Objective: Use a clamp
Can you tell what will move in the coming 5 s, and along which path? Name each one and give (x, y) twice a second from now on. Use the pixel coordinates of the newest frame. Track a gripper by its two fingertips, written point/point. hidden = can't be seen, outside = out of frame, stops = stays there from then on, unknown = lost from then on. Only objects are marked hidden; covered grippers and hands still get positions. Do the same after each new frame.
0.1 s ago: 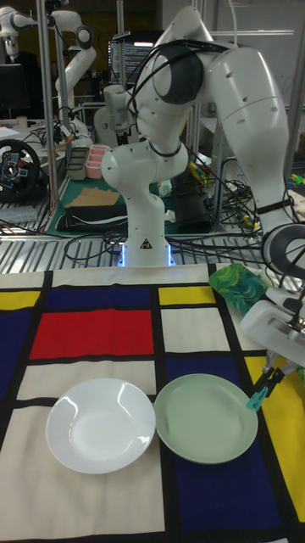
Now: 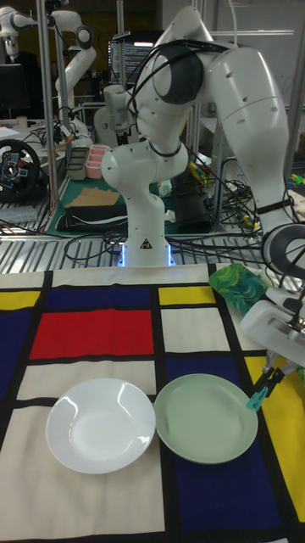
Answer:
robot gripper: (256, 389)/(266, 396) (253, 389)/(268, 398) (250, 388)/(270, 401) (247, 388)/(272, 403) (244, 387)/(274, 406) (241, 387)/(276, 409) (238, 387)/(278, 411) (240, 382)/(275, 403) (243, 378)/(272, 395) (245, 374)/(269, 387) (248, 369)/(265, 378)

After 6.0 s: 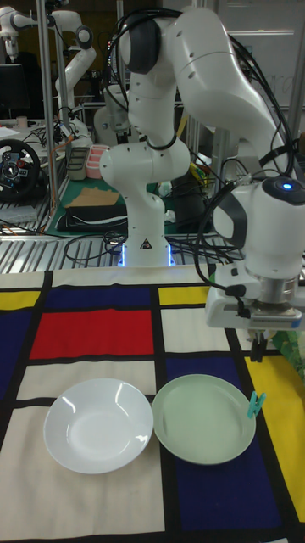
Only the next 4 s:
robot gripper: (253, 361)/(259, 362) (235, 363)/(241, 364) (217, 366)/(223, 366) (202, 368)/(208, 368) (202, 368)/(208, 368) (196, 365)/(201, 365) (189, 362)/(195, 362) (169, 358)/(175, 358) (145, 354)/(151, 354)

